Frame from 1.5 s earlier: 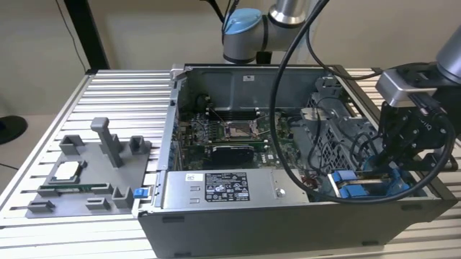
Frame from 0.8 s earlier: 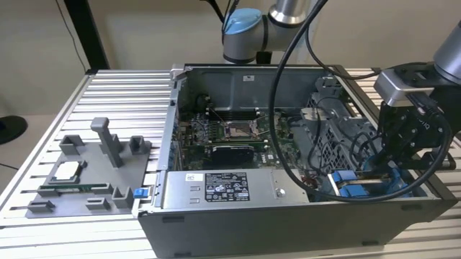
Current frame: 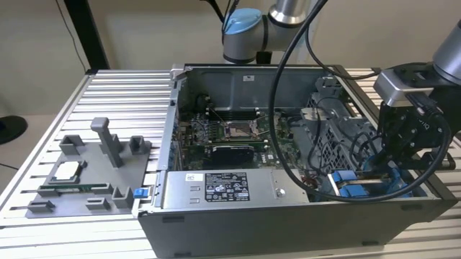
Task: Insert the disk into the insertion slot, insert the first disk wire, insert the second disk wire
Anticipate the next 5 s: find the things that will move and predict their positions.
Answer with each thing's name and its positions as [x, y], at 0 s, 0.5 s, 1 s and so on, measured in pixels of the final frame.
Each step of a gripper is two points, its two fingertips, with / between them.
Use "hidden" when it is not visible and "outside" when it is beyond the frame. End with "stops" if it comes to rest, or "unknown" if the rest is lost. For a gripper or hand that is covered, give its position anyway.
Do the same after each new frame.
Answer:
gripper: [379, 166]/[379, 166] [380, 166]/[380, 166] [379, 167]/[379, 167] [379, 168]/[379, 168] [379, 169]/[379, 169] [377, 171]/[377, 171] [379, 169]/[379, 169] [385, 162]/[385, 162] [388, 158]/[388, 158] [389, 156]/[389, 156] [395, 155]/[395, 155]

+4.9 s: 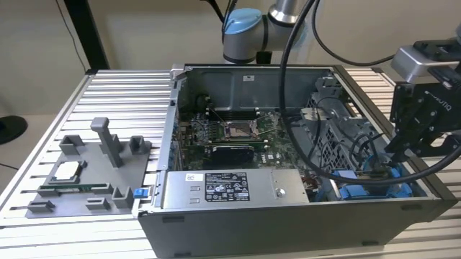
gripper: [394, 155]/[394, 155] [398, 155]/[398, 155] [402, 154]/[402, 154] [407, 154]/[407, 154] [411, 154]/[411, 154] [412, 154]/[412, 154] [411, 152]/[411, 152] [408, 149]/[408, 149] [406, 146]/[406, 146] stops

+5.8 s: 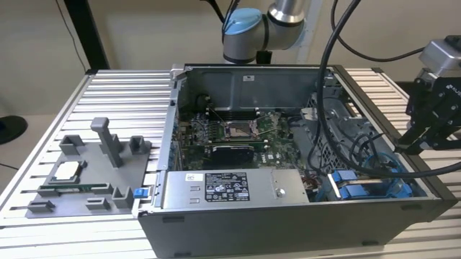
gripper: [403, 137]/[416, 154] [398, 122]/[428, 165] [398, 124]/[428, 166] [397, 125]/[425, 168] [396, 125]/[421, 167] [396, 125]/[419, 167] [397, 123]/[417, 165] [399, 124]/[418, 167] [399, 124]/[417, 167] stops

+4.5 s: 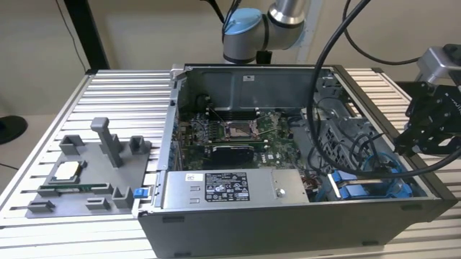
black disk power cable: [370, 145] [370, 144] [370, 144] [370, 144] [370, 143] [370, 142] [371, 139] [367, 138] [362, 137] [358, 136] [356, 137]
gripper: [399, 124]/[416, 166] [399, 122]/[414, 165] [399, 122]/[414, 165] [399, 122]/[414, 164] [398, 122]/[413, 164] [400, 145]/[400, 145] [403, 139]/[403, 139] [396, 138]/[396, 138] [384, 139]/[384, 139] [373, 139]/[373, 139] [366, 139]/[366, 139]

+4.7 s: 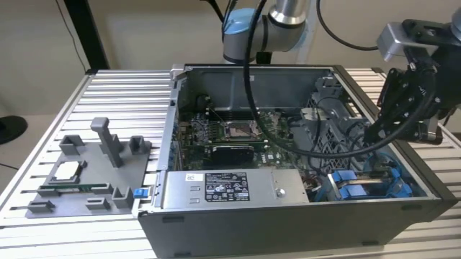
black disk power cable: [356, 136] [356, 138] [355, 140] [355, 141] [353, 143] [352, 144] [352, 145] stops
gripper: [370, 137]/[370, 137] [367, 141]/[367, 141] [369, 144]/[369, 144] [369, 146]/[369, 146] [366, 148]/[366, 148] [361, 151]/[361, 151] [361, 153]/[361, 153] [362, 154]/[362, 154] [362, 155]/[362, 155] [363, 156]/[363, 156] [364, 159]/[364, 159]

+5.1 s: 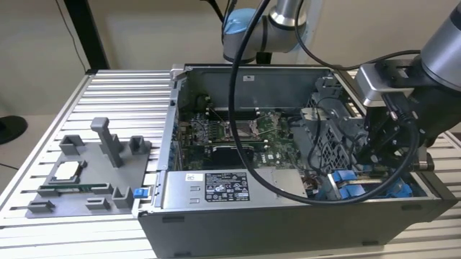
gripper: [364, 159]/[364, 159] [367, 161]/[367, 161] [369, 163]/[369, 163] [370, 165]/[370, 165] stops

